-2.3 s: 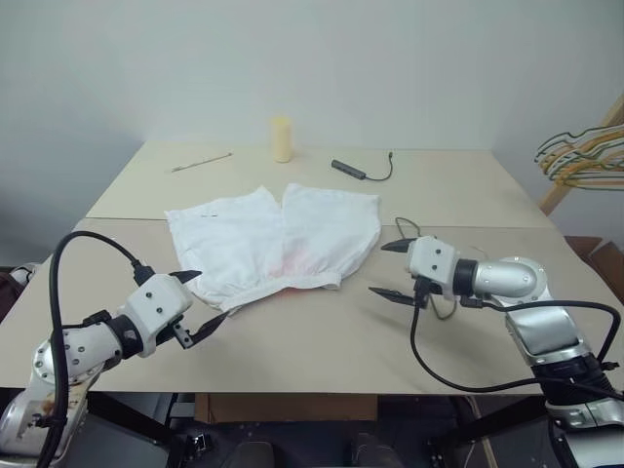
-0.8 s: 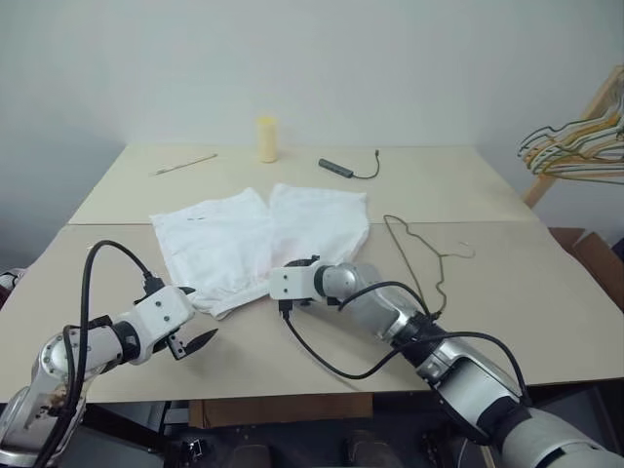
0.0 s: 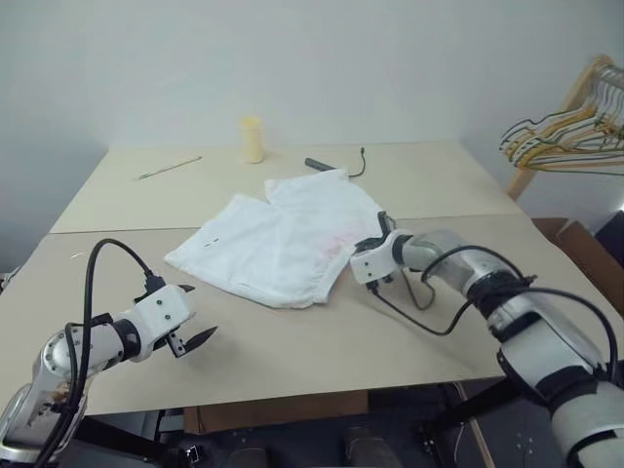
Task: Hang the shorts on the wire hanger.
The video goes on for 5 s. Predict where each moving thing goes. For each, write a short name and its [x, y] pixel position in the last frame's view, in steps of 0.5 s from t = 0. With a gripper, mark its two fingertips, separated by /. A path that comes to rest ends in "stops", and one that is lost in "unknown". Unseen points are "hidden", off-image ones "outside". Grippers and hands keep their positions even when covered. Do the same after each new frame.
white shorts: [288, 242] [291, 241] [293, 242] [294, 243] [294, 244] [294, 245] [276, 251] [248, 270] [245, 284] [248, 290] [239, 297]
left gripper: [196, 288]/[217, 327] [188, 281]/[208, 318] [178, 276]/[196, 312] [170, 268]/[186, 302] [187, 270]/[198, 291] [205, 272]/[210, 280] [189, 301]/[191, 306] [174, 349]/[176, 354] [173, 371]/[175, 377] [177, 341]/[178, 378] [222, 282]/[231, 335]
right gripper: [355, 246]/[356, 253] [350, 256]/[350, 264] [337, 275]/[336, 285] [325, 292]/[323, 303] [325, 297]/[323, 305] [325, 302]/[324, 307] [317, 294]/[316, 299] [319, 297]/[318, 301] [331, 313]/[331, 320] [343, 301]/[348, 332] [366, 260]/[358, 284]

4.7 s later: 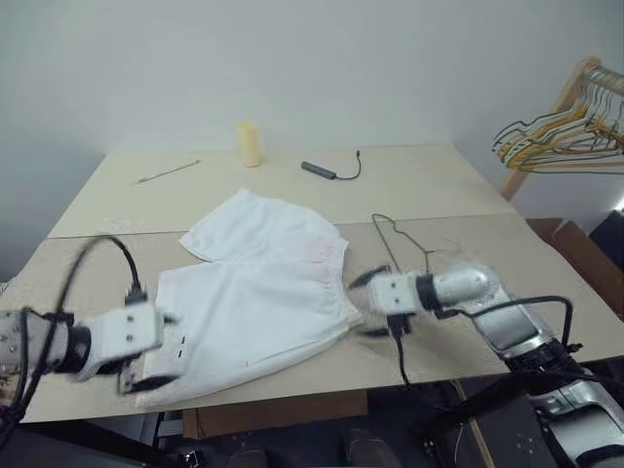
white shorts: [248, 292] [234, 299] [226, 305] [218, 309] [222, 307] [216, 311] [217, 310] [221, 307] stops
green wire hanger: [414, 257] [402, 252] [391, 250] [377, 248] [382, 203] [325, 154] [302, 161] [302, 170] [291, 164] [268, 138] [277, 148]
left gripper: [179, 320]/[180, 377] [250, 257]/[264, 306] [253, 261]/[266, 310] [255, 262]/[267, 312] [278, 217]/[302, 237] [293, 161]/[296, 171] [276, 149]/[278, 154] [278, 163]/[282, 167] [269, 156]/[271, 161] [226, 125]/[229, 130] [234, 133]/[237, 137]
right gripper: [348, 288]/[356, 333] [378, 241]/[359, 251] [377, 257]/[364, 265] [371, 270]/[366, 276] [371, 249]/[368, 254] [341, 214]/[338, 217] [328, 224]/[325, 228] [328, 230]/[320, 239] [340, 236]/[322, 263] [350, 267]/[345, 289] [316, 255]/[314, 276]

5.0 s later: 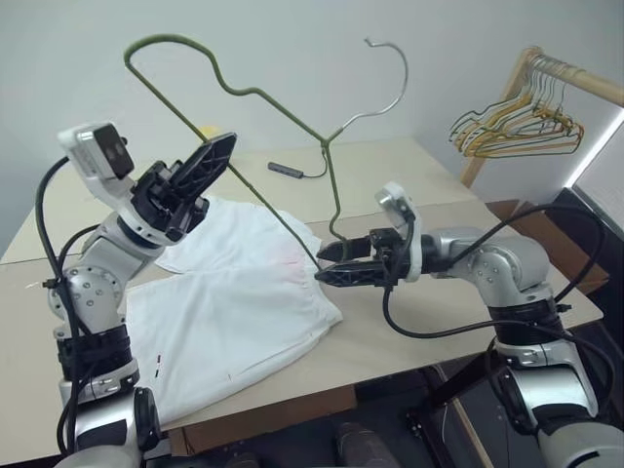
white shorts: [223, 307] [222, 307] [224, 306] [225, 306] [226, 305] [227, 304] [228, 303] [233, 301] [239, 297] [245, 293] [237, 293]
green wire hanger: [277, 148] [276, 154] [319, 201] [361, 248] [382, 278] [370, 276] [359, 274] [353, 262] [348, 250] [342, 239] [322, 233]
left gripper: [234, 133]/[237, 137] [238, 137]/[241, 141] [240, 185]/[250, 202] [241, 233]/[259, 262] [244, 257]/[263, 291] [244, 261]/[264, 295] [245, 264]/[264, 299] [247, 266]/[268, 300] [247, 268]/[267, 302] [247, 270]/[266, 304] [239, 229]/[257, 270]
right gripper: [316, 255]/[314, 276] [313, 268]/[311, 272] [349, 293]/[348, 297] [385, 318]/[384, 322] [403, 333]/[402, 337] [393, 329]/[392, 332] [383, 324]/[382, 328] [374, 309]/[374, 313] [366, 299]/[366, 302] [358, 288]/[358, 292] [350, 278]/[350, 281]

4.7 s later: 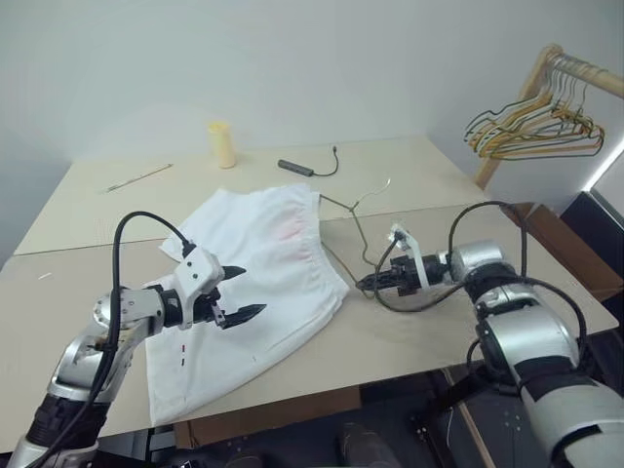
white shorts: [244, 292] [234, 294] [225, 297] [221, 302] [221, 303] [218, 302] [213, 302] [211, 301] [214, 301] [227, 301] [252, 304]
green wire hanger: [337, 231] [314, 234] [292, 238] [282, 244] [282, 243] [273, 230] [264, 217] [260, 211] [261, 212] [261, 217] [260, 227]
left gripper: [247, 270]/[267, 304] [235, 209]/[253, 252] [227, 162]/[240, 213] [242, 203]/[241, 242] [241, 225]/[245, 245] [228, 216]/[236, 233] [216, 206]/[227, 221] [211, 202]/[223, 216] [210, 204]/[223, 218] [207, 208]/[222, 223] [207, 216]/[220, 231]
right gripper: [356, 283]/[356, 287] [347, 275]/[346, 279] [338, 270]/[337, 273] [333, 273]/[332, 277] [334, 272]/[333, 276] [345, 260]/[338, 271] [357, 248]/[342, 265] [335, 267]/[321, 280] [309, 279]/[307, 283] [327, 275]/[326, 279] [350, 258]/[349, 261]

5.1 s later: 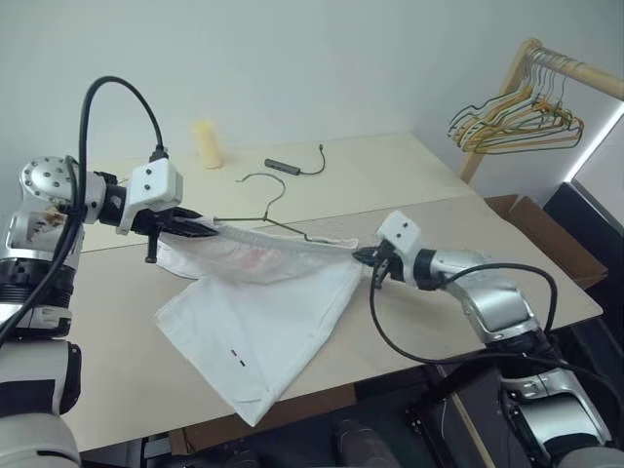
white shorts: [255, 302] [273, 286] [272, 284] [272, 285] [273, 289] [278, 291] [302, 284] [368, 262] [444, 247] [505, 236] [532, 231]
green wire hanger: [260, 229] [260, 221] [264, 218] [266, 224] [269, 229] [280, 229] [329, 214] [432, 201] hidden hidden hidden
left gripper: [207, 217]/[219, 233] [208, 210]/[220, 225] [210, 207]/[225, 222] [212, 211]/[228, 227] [215, 214]/[230, 231] [222, 197]/[231, 234] [236, 173]/[249, 220] [254, 162]/[274, 207] [263, 163]/[284, 207] [266, 167]/[286, 211] [267, 168]/[287, 213]
right gripper: [353, 253]/[352, 255] [337, 217]/[334, 221] [321, 221]/[318, 225] [317, 223]/[310, 246] [316, 233]/[308, 252] [323, 244]/[318, 250] [360, 240]/[358, 244] [420, 222]/[418, 227] [497, 197]/[496, 202] [578, 175]/[578, 181] outside

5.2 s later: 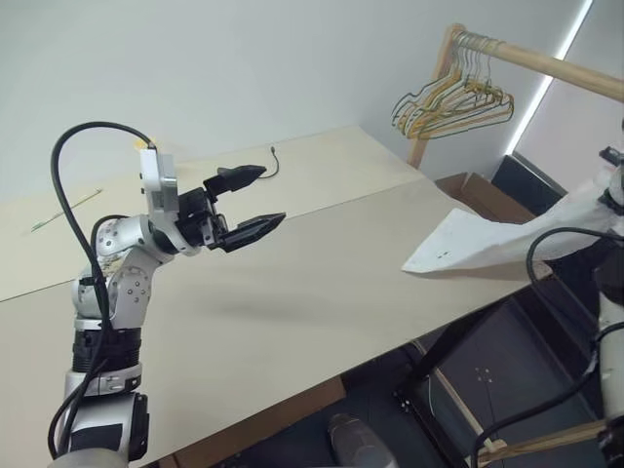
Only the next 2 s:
white shorts: [536, 231] [529, 240] [527, 246] stops
left gripper: [267, 169]/[287, 214] [266, 171]/[285, 217] [268, 173]/[285, 220] [259, 177]/[278, 223] [247, 183]/[268, 227]
right gripper: outside [612, 181]/[605, 195] [602, 183]/[589, 206] outside [510, 100]/[465, 116]

